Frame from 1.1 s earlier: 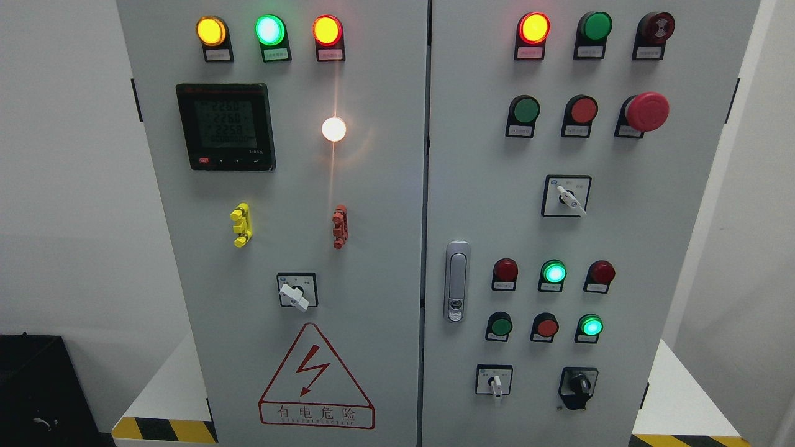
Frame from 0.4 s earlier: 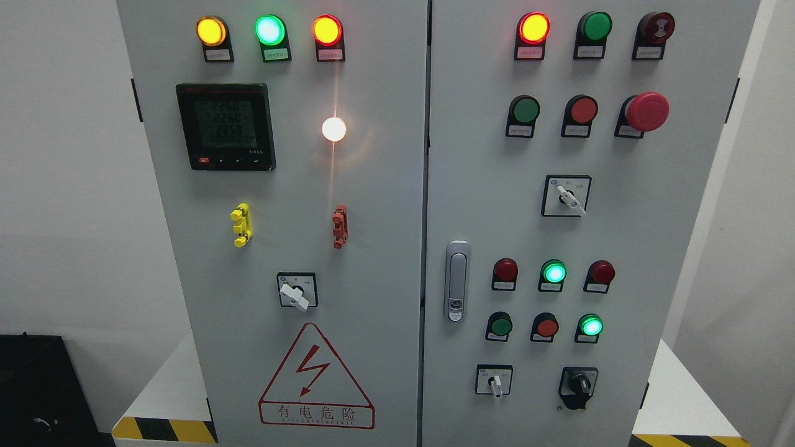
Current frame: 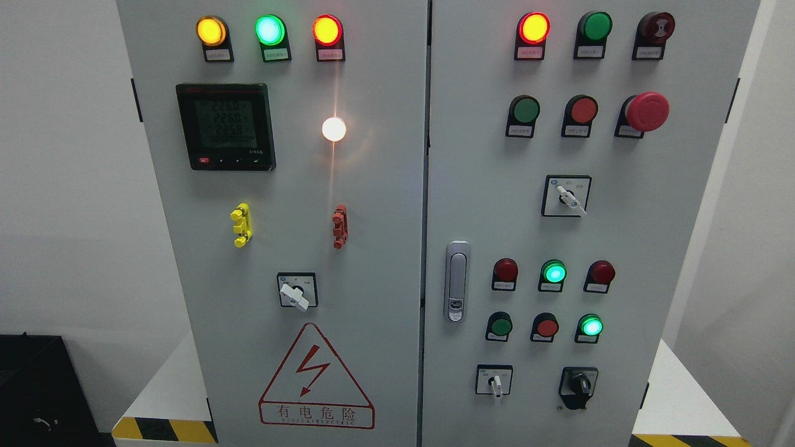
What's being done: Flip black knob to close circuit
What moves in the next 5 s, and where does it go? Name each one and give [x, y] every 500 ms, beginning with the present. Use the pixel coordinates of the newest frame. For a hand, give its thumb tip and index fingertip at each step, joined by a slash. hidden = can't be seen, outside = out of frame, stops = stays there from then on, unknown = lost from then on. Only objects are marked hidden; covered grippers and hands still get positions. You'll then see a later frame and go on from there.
right robot hand: outside outside outside outside outside outside outside [547, 427]/[593, 422] [552, 419]/[598, 415] [558, 409]/[605, 405] [564, 401]/[612, 398]

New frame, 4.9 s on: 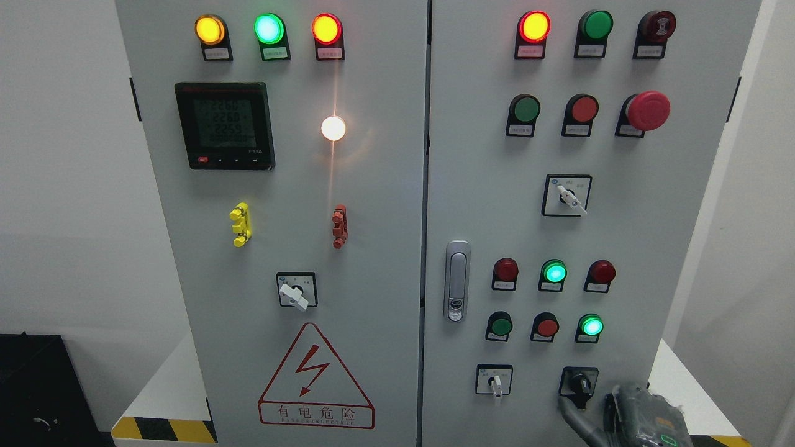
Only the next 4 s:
right robot hand: [563, 401]/[611, 397] [568, 402]/[617, 400] [573, 402]/[622, 400] [579, 404]/[629, 402] [586, 406]/[635, 404] [585, 404]/[634, 401] [589, 410]/[637, 413] [578, 423]/[618, 426] outside

